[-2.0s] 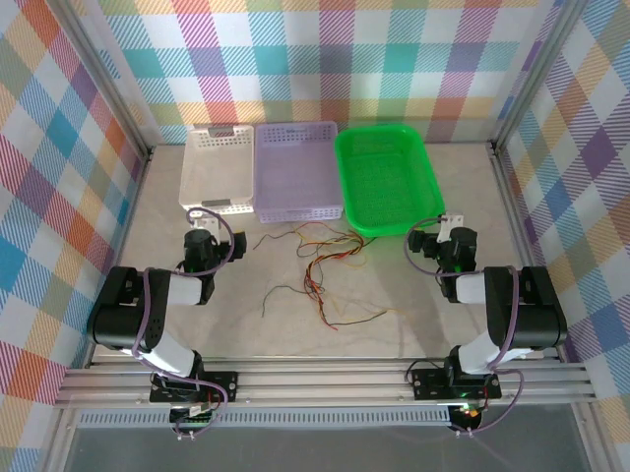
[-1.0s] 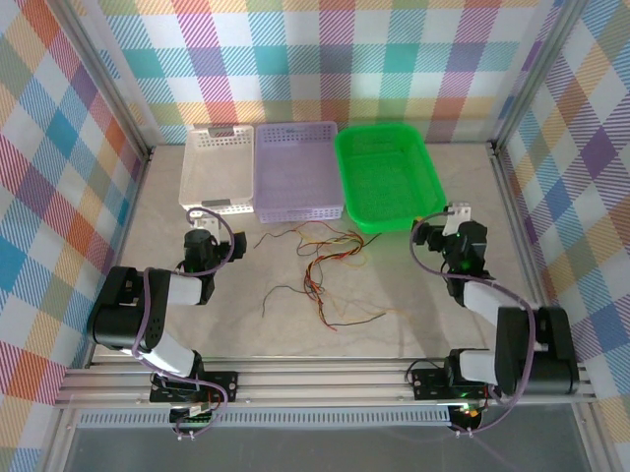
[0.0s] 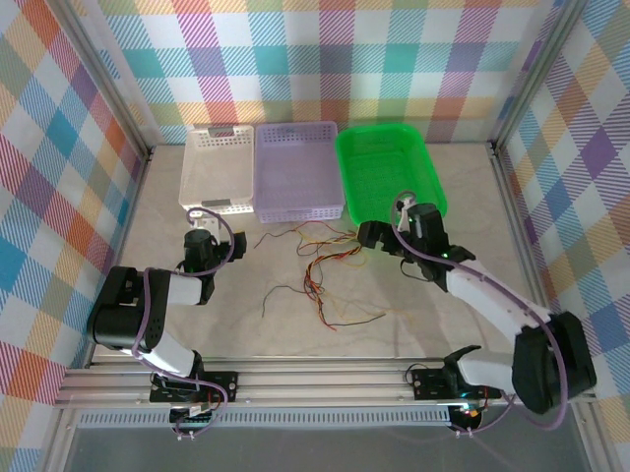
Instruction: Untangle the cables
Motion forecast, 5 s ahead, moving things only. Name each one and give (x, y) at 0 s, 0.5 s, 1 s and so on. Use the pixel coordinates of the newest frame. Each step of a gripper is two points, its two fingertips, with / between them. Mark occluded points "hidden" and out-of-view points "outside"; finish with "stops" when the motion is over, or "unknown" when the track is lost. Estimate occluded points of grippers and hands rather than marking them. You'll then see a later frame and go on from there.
green plastic basket: (390, 179) (393, 175) (397, 171) stops
red cable: (326, 264) (326, 264) (326, 264) (326, 264) (326, 264) (331, 266) (339, 270) (338, 271) (338, 273) (338, 276) (333, 272)
red cable: (327, 272) (327, 272) (327, 272) (327, 272) (327, 272) (333, 274) (342, 277) (339, 274) (335, 273) (335, 277) (331, 274)
robot's left gripper: (204, 234)/(237, 233) (204, 234)/(237, 233) (204, 234)/(237, 233) (204, 234)/(237, 233) (204, 234)/(237, 233) (202, 234)/(235, 232) (189, 217)/(225, 212) (198, 244)/(227, 226) (212, 265)/(236, 244) (231, 270)/(253, 253) (261, 272)/(285, 260)
robot's right gripper: (362, 230)/(390, 236) (337, 236)/(366, 240) (340, 211)/(368, 218) (330, 230)/(359, 234) (342, 251)/(368, 255) (347, 249)/(355, 250) (347, 253)/(348, 253) (345, 257)/(345, 257) (338, 246)/(338, 246) (340, 252)/(340, 252) (334, 246)/(334, 246)

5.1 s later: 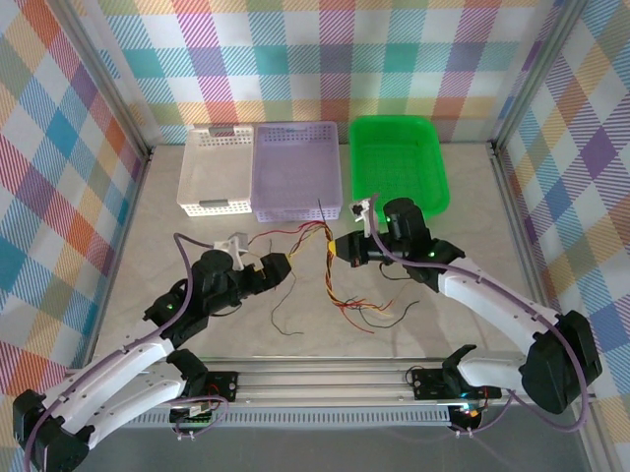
red cable: (332, 271) (327, 278) (326, 281) (324, 283) (318, 282) (301, 277) (310, 276) (313, 282) (316, 280) (323, 277) (337, 272)
red cable: (330, 272) (327, 279) (326, 282) (323, 283) (316, 282) (295, 278) (304, 277) (307, 282) (310, 281) (316, 281) (324, 274)
bundle of yellow, black and red cables: (322, 275) (318, 280) (316, 282) (313, 284) (308, 283) (295, 279) (301, 276) (304, 280) (305, 280) (306, 280) (311, 275)
robot's left gripper: (266, 272)/(289, 261) (272, 265)/(296, 257) (280, 257)/(294, 253) (280, 255)/(283, 254) (277, 253)/(278, 253) (272, 246)/(273, 245) (282, 242)/(283, 241) (288, 247)/(289, 247) (287, 246)/(288, 246) (267, 253)/(269, 252) (260, 252)/(262, 251)
robot's right gripper: (331, 246)/(331, 246) (322, 256)/(322, 256) (319, 261)/(319, 261) (318, 263)/(318, 263) (317, 264)/(317, 264) (314, 263)/(321, 259) (315, 269)/(322, 264) (311, 263)/(315, 261) (310, 268)/(310, 267) (322, 272)/(322, 272) (347, 266)/(347, 266)

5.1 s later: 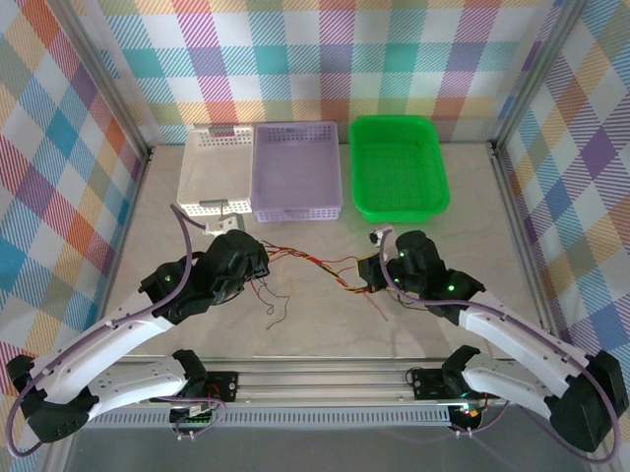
red cable: (341, 271) (361, 261) (393, 245) (411, 233) (426, 221) (416, 210) (405, 199) (400, 190) (396, 182) (393, 176) (392, 177)
red cable: (326, 272) (332, 263) (318, 256) (300, 267) (281, 283) stops
bundle of yellow, black and red cables: (312, 273) (318, 271) (302, 261) (291, 270) (282, 283) stops
robot's left gripper: (258, 250)/(260, 250) (253, 249)/(254, 249) (235, 248)/(237, 248) (216, 248)/(218, 248) (207, 251)/(209, 251) (205, 255)/(207, 255) (209, 254)/(211, 254) (211, 255)/(213, 255) stops
robot's right gripper: (358, 262)/(358, 262) (390, 249)/(390, 249) (411, 251)/(411, 251) (429, 247)/(429, 247) (455, 246)/(455, 246) (455, 237)/(455, 237) (433, 214)/(433, 214) (422, 186)/(422, 186) (416, 187)/(416, 187) (414, 180)/(414, 180) (412, 185)/(412, 185)

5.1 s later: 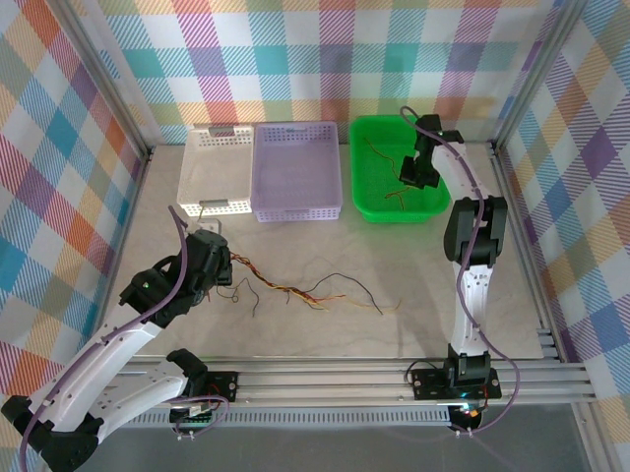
red cable: (281, 281) (281, 281) (281, 281) (300, 284) (313, 285) (315, 285) (316, 291) (318, 300) (323, 296) stops
bundle of yellow, black and red cables: (281, 284) (281, 284) (281, 284) (297, 287) (308, 289) (309, 289) (310, 293) (311, 299) stops
robot's left gripper: (216, 255)/(218, 255) (217, 255)/(219, 255) (221, 256)/(222, 256) (246, 257)/(247, 257) (262, 250)/(263, 250) (265, 251)/(267, 252) (266, 251)/(267, 252) (270, 253)/(271, 254) (273, 254)/(274, 254) stops
robot's right gripper: (412, 184)/(412, 184) (408, 171)/(417, 174) (351, 168)/(365, 171) (319, 267)/(331, 261) (303, 266)/(314, 256) (287, 263)/(298, 250) (288, 257)/(290, 255) (301, 254)/(302, 253) (308, 244)/(317, 236) (292, 267)/(300, 253) (294, 260)/(301, 251)

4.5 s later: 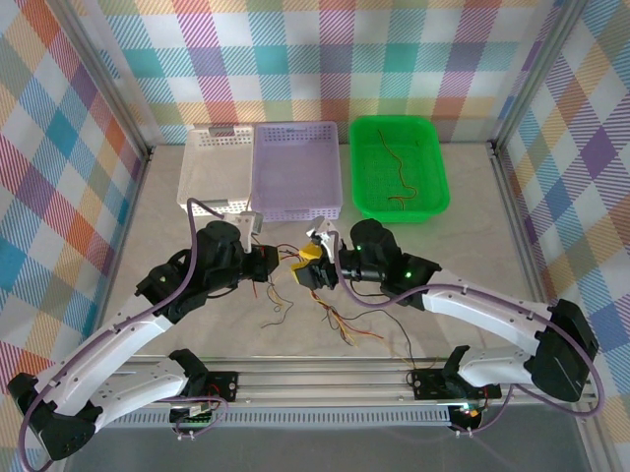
red cable: (325, 296) (325, 296) (321, 302) (320, 296) (334, 267) (362, 232) (382, 230) (414, 229) (462, 218) (464, 199) (438, 171)
bundle of yellow, black and red cables: (315, 299) (315, 299) (312, 300) (312, 298) (315, 280) (313, 251) (311, 244) (304, 256) (291, 272) stops
robot's left gripper: (277, 252)/(278, 252) (277, 252)/(278, 252) (278, 252)/(279, 252) (276, 250)/(277, 250) (282, 248)/(283, 248) (275, 235)/(276, 236) (259, 233)/(260, 234) (227, 236)/(229, 236) (213, 238)/(215, 238) (221, 243)/(222, 244) (221, 241)/(223, 241)
robot's right gripper: (292, 267)/(300, 253) (294, 260)/(301, 251) (296, 256)/(300, 252) (302, 248)/(303, 246) (338, 212)/(338, 212) (393, 199)/(393, 199) (426, 208)/(426, 208) (466, 208)/(466, 208) (487, 210)/(487, 210) (485, 188)/(485, 188) (463, 149)/(463, 149)

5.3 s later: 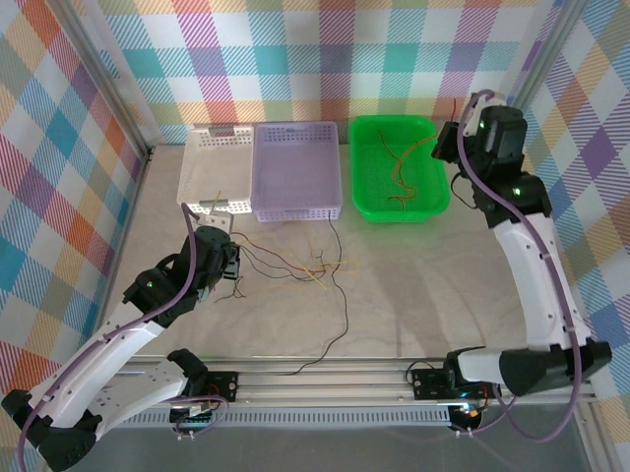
red cable: (419, 152) (403, 147) (399, 166) (395, 184) (396, 190) (396, 192) (396, 192) (397, 191) (396, 191) (390, 194) (384, 196)
robot's right gripper: (449, 127)/(449, 127) (428, 112)/(428, 112) (414, 130)/(414, 130) (411, 154)/(411, 154) (409, 166)/(409, 166) (406, 175)/(406, 175) (401, 174)/(405, 175) (398, 171)/(409, 173) (398, 175)/(413, 177) (394, 180)/(412, 183) (395, 149)/(417, 156)

